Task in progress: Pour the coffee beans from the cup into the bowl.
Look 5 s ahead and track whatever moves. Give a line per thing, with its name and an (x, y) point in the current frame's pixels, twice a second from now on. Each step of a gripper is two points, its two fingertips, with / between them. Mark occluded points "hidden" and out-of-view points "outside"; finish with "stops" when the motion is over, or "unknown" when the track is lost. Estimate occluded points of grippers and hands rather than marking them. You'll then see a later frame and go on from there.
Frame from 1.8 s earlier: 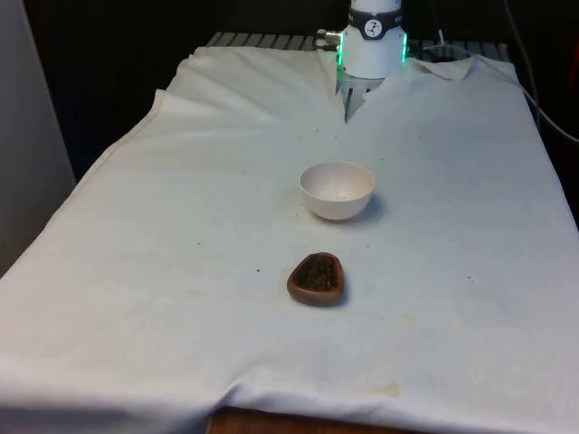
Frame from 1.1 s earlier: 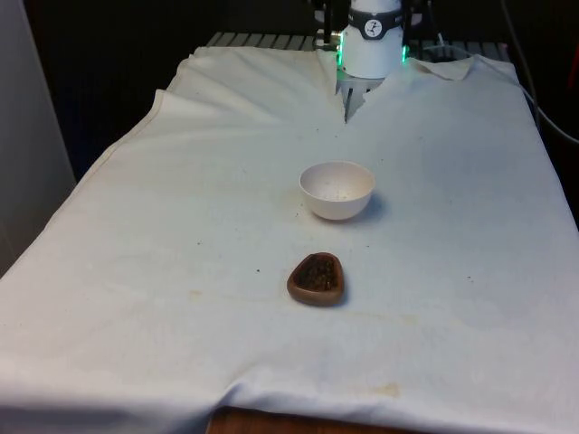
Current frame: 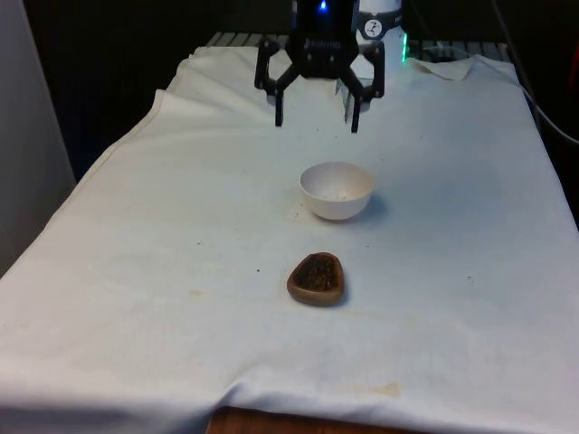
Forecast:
brown wooden cup: (317, 280) (317, 280) (317, 280) (317, 280) (317, 280) (317, 280) (314, 281) (309, 282) (308, 276) (312, 261) (314, 243)
dark coffee beans: (318, 275) (318, 275) (318, 275) (318, 275) (318, 275) (318, 275) (315, 276) (311, 278) (310, 272) (313, 257) (315, 239)
black robot gripper: (279, 125)/(354, 132) (277, 168)/(352, 173) (271, 210)/(346, 213) (261, 248)/(335, 248) (254, 276)/(326, 272) (248, 285)/(319, 281) (259, 293)/(309, 289) (271, 297)/(300, 294) (276, 290)/(299, 288) (279, 274)/(301, 272) (281, 255)/(303, 254)

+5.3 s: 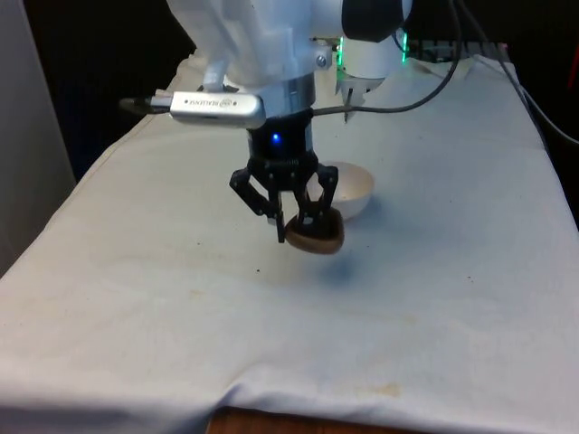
brown wooden cup: (315, 231) (316, 206) (318, 185) (319, 172) (320, 159) (320, 150) (318, 146) (319, 137) (322, 124) (321, 119) (320, 115)
dark coffee beans: (316, 227) (317, 202) (318, 181) (320, 167) (321, 154) (320, 145) (320, 141) (321, 132) (323, 119) (322, 114) (320, 110)
black robot gripper: (281, 241)/(304, 241) (281, 216)/(304, 215) (284, 194)/(306, 193) (286, 180)/(308, 179) (287, 166)/(308, 165) (286, 156)/(307, 156) (284, 151)/(305, 151) (285, 142)/(306, 142) (288, 129)/(308, 129) (288, 124)/(307, 125) (287, 119)/(305, 120)

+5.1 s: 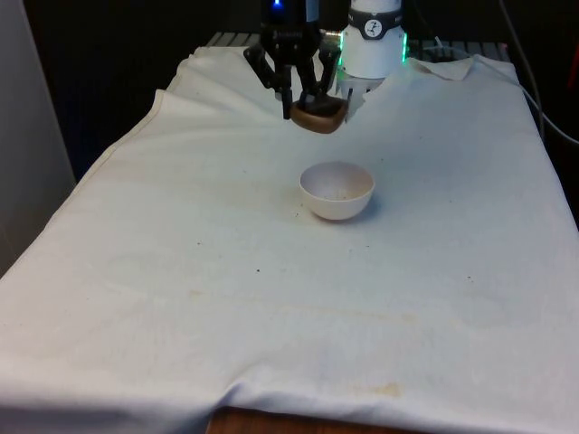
brown wooden cup: (319, 114) (313, 114) (310, 115) (309, 116) (308, 116) (305, 119) (298, 120) (289, 121) (280, 122) (284, 121) (295, 123)
dark coffee beans: (320, 109) (314, 109) (312, 110) (310, 111) (310, 112) (307, 114) (300, 116) (292, 117) (283, 118) (288, 118) (299, 119)
black robot gripper: (287, 118)/(305, 119) (280, 117)/(297, 119) (276, 117)/(294, 119) (275, 117)/(291, 120) (274, 117)/(289, 120) (273, 117)/(286, 122) (267, 117)/(279, 122) (259, 116)/(270, 122) (252, 115)/(261, 122) (255, 112)/(265, 121) (265, 111)/(276, 121)

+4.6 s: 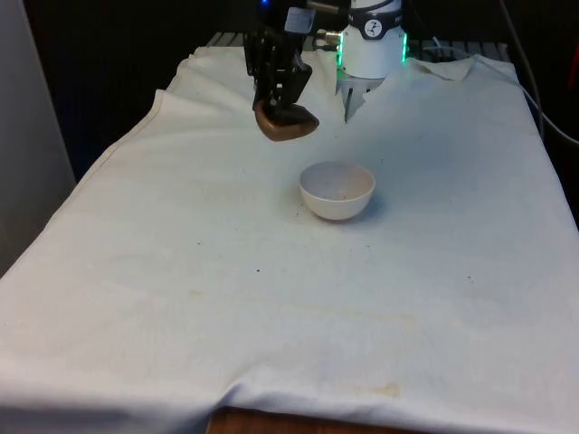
brown wooden cup: (285, 121) (298, 123) (312, 126) (327, 129) (339, 127) (343, 127) (335, 124) (326, 119) (321, 114) (320, 111) (319, 107)
dark coffee beans: (289, 118) (301, 119) (316, 123) (330, 126) (342, 124) (345, 125) hidden hidden hidden hidden hidden
black robot gripper: (256, 111)/(266, 120) (268, 111)/(279, 121) (283, 114)/(294, 123) (297, 116)/(309, 124) (309, 113)/(322, 121) (313, 111)/(327, 119) (308, 106)/(321, 113) (300, 99)/(313, 107) (296, 92)/(309, 101) (297, 88)/(309, 96) (298, 82)/(309, 91)

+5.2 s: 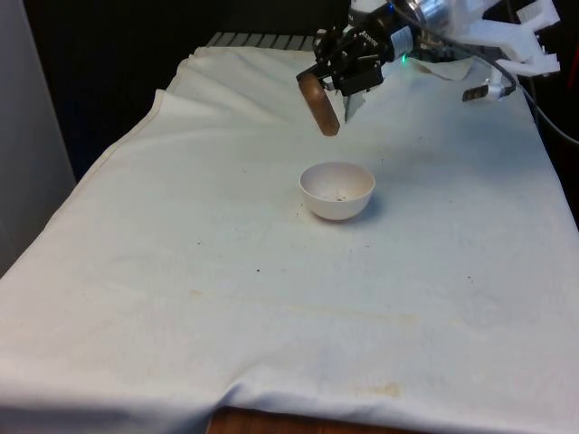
brown wooden cup: (318, 105) (333, 99) (338, 95) (332, 93) (327, 87) (327, 76) (332, 62) (335, 54) (334, 55) (332, 56) (321, 60)
dark coffee beans: hidden (340, 109) (343, 109) (338, 113) (332, 113) (332, 136) (335, 175) (337, 198) stops
black robot gripper: (298, 79)/(308, 89) (313, 71)/(325, 82) (320, 66)/(331, 78) (314, 63)/(325, 75) (311, 57)/(321, 69) (314, 46)/(323, 58) (321, 32)/(329, 44) (325, 24)/(333, 36) (325, 24)/(332, 37) (322, 25)/(329, 38) (310, 29)/(317, 42)

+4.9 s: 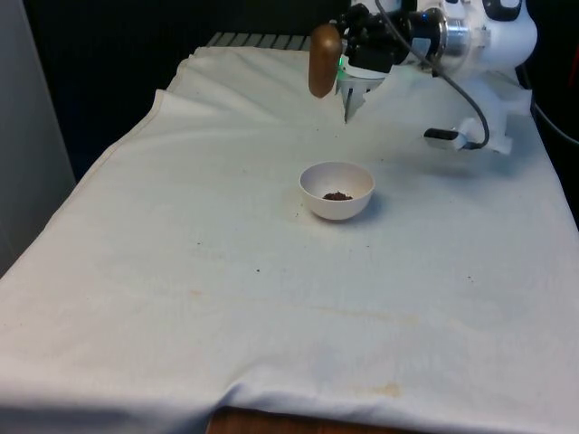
brown wooden cup: (324, 61) (309, 56) (292, 58) (273, 63) (255, 69) (237, 76) (232, 86) (229, 98) (226, 110) (219, 121) (212, 131)
black robot gripper: (313, 30)/(320, 42) (298, 25)/(304, 38) (280, 27)/(285, 40) (262, 33)/(266, 46) (242, 40)/(247, 52) (223, 49)/(227, 60) (216, 61)/(222, 71) (212, 74)/(218, 85) (207, 88)/(213, 97) (199, 100)/(206, 109) (191, 113)/(199, 121)

